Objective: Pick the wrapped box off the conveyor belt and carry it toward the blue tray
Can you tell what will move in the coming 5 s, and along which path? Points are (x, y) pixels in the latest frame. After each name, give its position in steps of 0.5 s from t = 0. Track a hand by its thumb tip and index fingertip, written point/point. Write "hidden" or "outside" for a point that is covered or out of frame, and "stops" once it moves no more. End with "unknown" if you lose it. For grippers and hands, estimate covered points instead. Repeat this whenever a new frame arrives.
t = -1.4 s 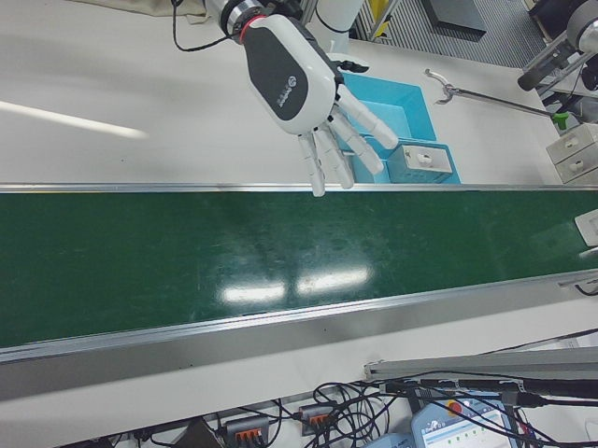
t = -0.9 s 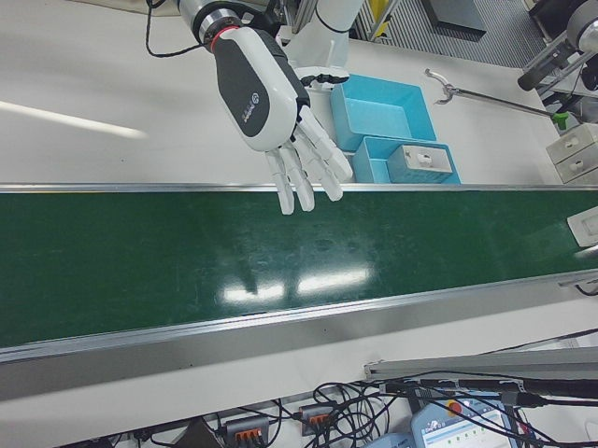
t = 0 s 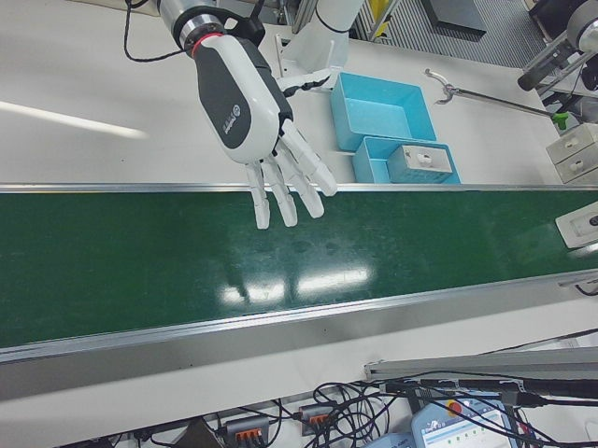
white plastic-wrapped box: (594, 222) (587, 222) (581, 222) (573, 222) (566, 223) (559, 223) (552, 223) (543, 224) (534, 225) (525, 225) (515, 225)
white five-fingered robot hand: (331, 75)/(334, 192) (343, 95)/(349, 212) (354, 116)/(364, 232) (359, 127)/(368, 244) (353, 124)/(357, 245) (352, 125)/(354, 248) (359, 131)/(362, 252) (365, 131)/(372, 251) (372, 130)/(381, 250) (377, 130)/(388, 248) (377, 131)/(393, 243)

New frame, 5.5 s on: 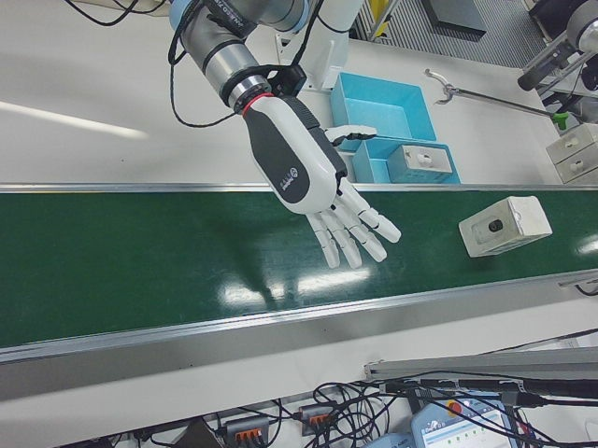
white plastic-wrapped box: (505, 226) (496, 226) (487, 227) (475, 227) (464, 228) (452, 229) (440, 229) (428, 230) (416, 230) (404, 230) (391, 231)
white five-fingered robot hand: (377, 133)/(398, 239) (372, 139)/(389, 250) (367, 146)/(379, 261) (363, 151)/(374, 264) (362, 156)/(373, 266) (366, 162)/(377, 268) (370, 167)/(381, 271) (371, 172)/(382, 274) (369, 176)/(380, 277) (367, 180)/(377, 280) (364, 184)/(374, 283)

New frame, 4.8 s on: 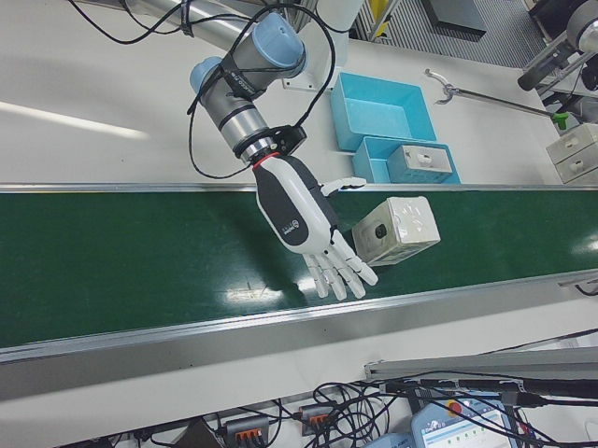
white plastic-wrapped box: (396, 231) (382, 231) (370, 230) (358, 229) (358, 217) (362, 202) (387, 166) (428, 116) (440, 106) (443, 107) (446, 109)
white five-fingered robot hand: (365, 182)/(376, 282) (362, 187)/(372, 284) (362, 191)/(372, 279) (362, 196)/(374, 272) (368, 185)/(371, 254) (375, 169)/(367, 232) (399, 134)/(393, 192) (435, 85)/(441, 139) (443, 76)/(455, 124) (443, 79)/(458, 121) (442, 82)/(461, 118)

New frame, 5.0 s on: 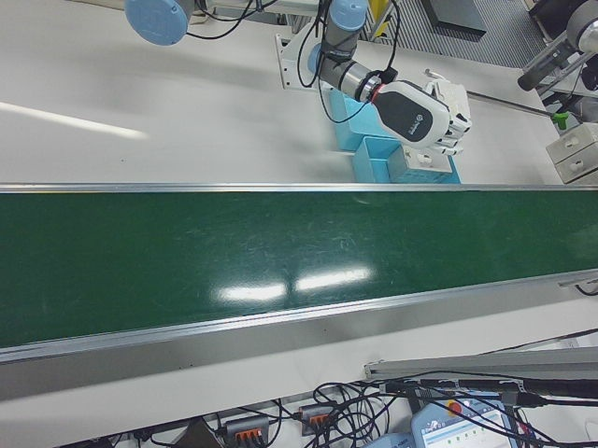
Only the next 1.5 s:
white plastic-wrapped box: (447, 109) (453, 119) (456, 128) (446, 132)
white five-fingered robot hand: (442, 82)/(462, 118) (445, 92)/(470, 125) (447, 100)/(479, 132) (447, 102)/(489, 134)

